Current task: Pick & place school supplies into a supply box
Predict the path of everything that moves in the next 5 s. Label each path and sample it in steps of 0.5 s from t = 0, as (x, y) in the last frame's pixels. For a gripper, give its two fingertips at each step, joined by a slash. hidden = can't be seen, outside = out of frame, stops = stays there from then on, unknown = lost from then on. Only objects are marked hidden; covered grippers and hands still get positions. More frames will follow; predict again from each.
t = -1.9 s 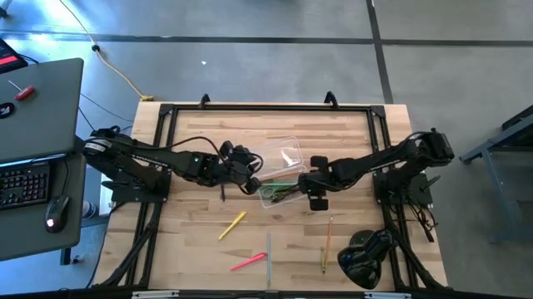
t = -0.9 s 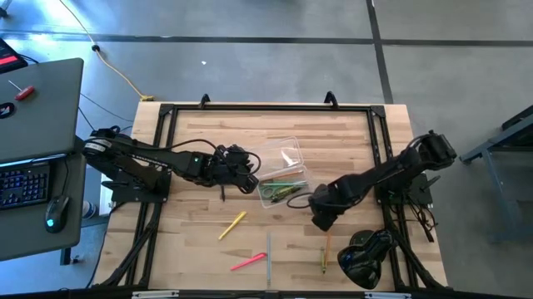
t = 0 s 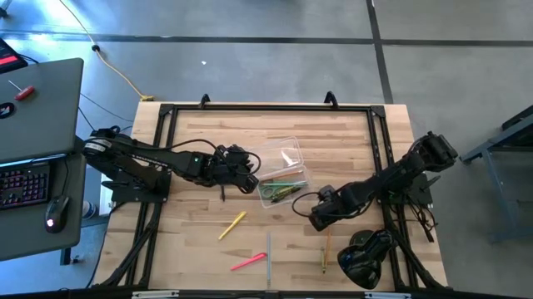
robot's left gripper: (250, 161)/(254, 165) (250, 161)/(254, 165) (250, 161)/(253, 165) (249, 161)/(253, 165) (249, 161)/(253, 165) (249, 161)/(253, 165) (249, 161)/(253, 165) (249, 161)/(253, 165) (227, 166)/(231, 169) (217, 175)/(222, 176) (219, 176)/(224, 177)
robot's right gripper: (326, 217)/(331, 214) (327, 216)/(332, 213) (328, 215)/(334, 213) (329, 218)/(334, 216) (331, 218)/(333, 218) (328, 217)/(328, 217) (328, 219)/(329, 218) (327, 217)/(330, 214) (328, 207)/(331, 204) (327, 205)/(329, 201) (326, 204)/(329, 200)

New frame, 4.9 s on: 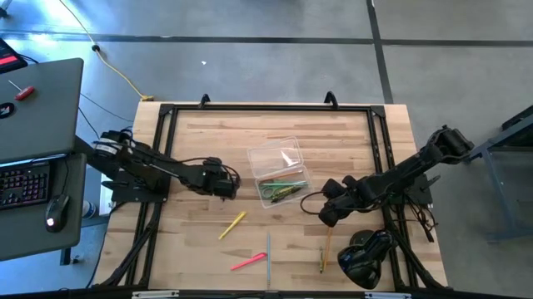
black pen: (222, 186) (222, 185) (222, 184) (223, 183) (236, 182) (266, 181) (287, 183) (290, 185) stops
robot's left gripper: (220, 175)/(225, 175) (217, 175)/(222, 175) (218, 176)/(222, 176) (221, 173)/(223, 173) (229, 171)/(231, 171) (277, 178)/(279, 180) (289, 181)/(290, 182) (290, 177)/(295, 184) (294, 175)/(297, 184) (290, 174)/(293, 182) (289, 174)/(293, 182)
robot's right gripper: (326, 203)/(329, 200) (326, 204)/(329, 200) (327, 205)/(329, 201) (327, 207)/(329, 203) (321, 201)/(324, 197) (319, 200)/(322, 195) (318, 200)/(320, 196) (316, 197)/(319, 192) (319, 205)/(320, 201) (324, 240)/(321, 236) (336, 241)/(331, 239)

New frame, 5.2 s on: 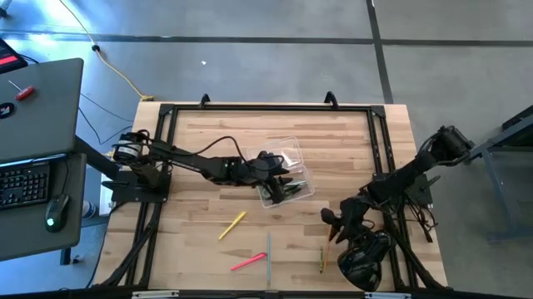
orange pencil: (327, 244) (327, 244) (327, 244) (327, 244) (327, 244) (325, 244) (323, 244) (318, 241) (297, 212) (285, 192) (282, 188)
short olive-green pen: (321, 258) (321, 258) (321, 258) (321, 258) (321, 258) (321, 258) (309, 254) (295, 245) (283, 236) (275, 230) (275, 229)
robot's left gripper: (289, 171)/(293, 179) (291, 170)/(295, 178) (291, 170)/(295, 178) (291, 170)/(294, 178) (291, 170)/(295, 178) (291, 170)/(294, 178) (291, 170)/(294, 178) (291, 170)/(294, 178) (287, 165)/(291, 173) (279, 154)/(283, 163) (276, 159)/(279, 168)
robot's right gripper: (334, 243)/(330, 241) (334, 240)/(329, 238) (332, 237)/(327, 235) (328, 239)/(324, 237) (331, 238)/(326, 236) (326, 238)/(323, 237) (325, 239)/(325, 239) (320, 241)/(320, 241) (292, 206)/(292, 206) (286, 188)/(285, 188) (287, 190)/(286, 188)

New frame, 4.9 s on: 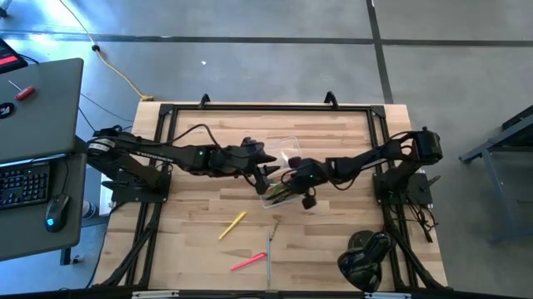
robot's left gripper: (276, 159)/(280, 167) (275, 161)/(279, 169) (275, 160)/(279, 169) (275, 160)/(279, 169) (275, 160)/(279, 169) (275, 161)/(278, 169) (274, 161)/(278, 170) (272, 167)/(275, 175) (247, 186)/(252, 193) (252, 194)/(256, 201) (244, 210)/(249, 218)
robot's right gripper: (284, 189)/(283, 187) (281, 188)/(280, 186) (277, 191)/(276, 189) (275, 193)/(273, 188) (268, 192)/(267, 187) (273, 191)/(272, 190) (281, 192)/(280, 190) (279, 193)/(277, 189) (280, 194)/(279, 189) (290, 206)/(288, 201) (288, 245)/(284, 241)

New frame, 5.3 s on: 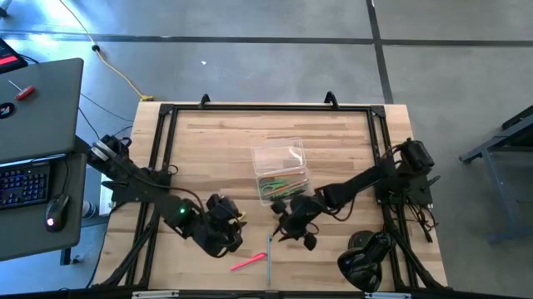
robot's right gripper: (279, 241)/(275, 237) (274, 233)/(270, 229) (274, 230)/(271, 226) (275, 232)/(272, 227) (275, 232)/(272, 228) (276, 233)/(273, 229) (279, 231)/(277, 229) (281, 237)/(280, 235) stops

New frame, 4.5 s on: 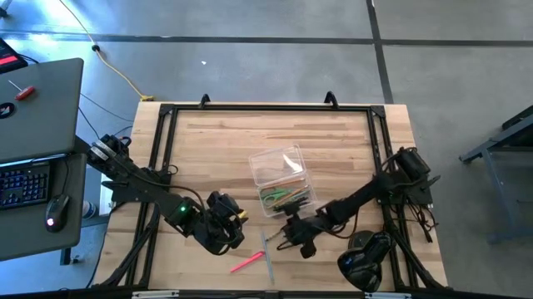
short olive-green pen: (276, 235) (276, 235) (276, 235) (280, 233) (287, 221) (281, 206) stops
robot's left gripper: (243, 211)/(248, 219) (243, 211)/(248, 219) (243, 211)/(248, 219) (243, 211)/(248, 219) (243, 211)/(248, 219) (243, 211)/(248, 219) (237, 216)/(242, 224) (225, 220)/(230, 228) (230, 211)/(235, 217) (237, 212)/(243, 218) (238, 208)/(244, 214)
robot's right gripper: (284, 237)/(282, 232) (282, 237)/(280, 232) (283, 235)/(282, 231) (285, 238)/(285, 238) (289, 214)/(289, 213) (295, 199)/(294, 196) (291, 198)/(290, 193) (290, 199)/(290, 195) (290, 203)/(289, 198) stops

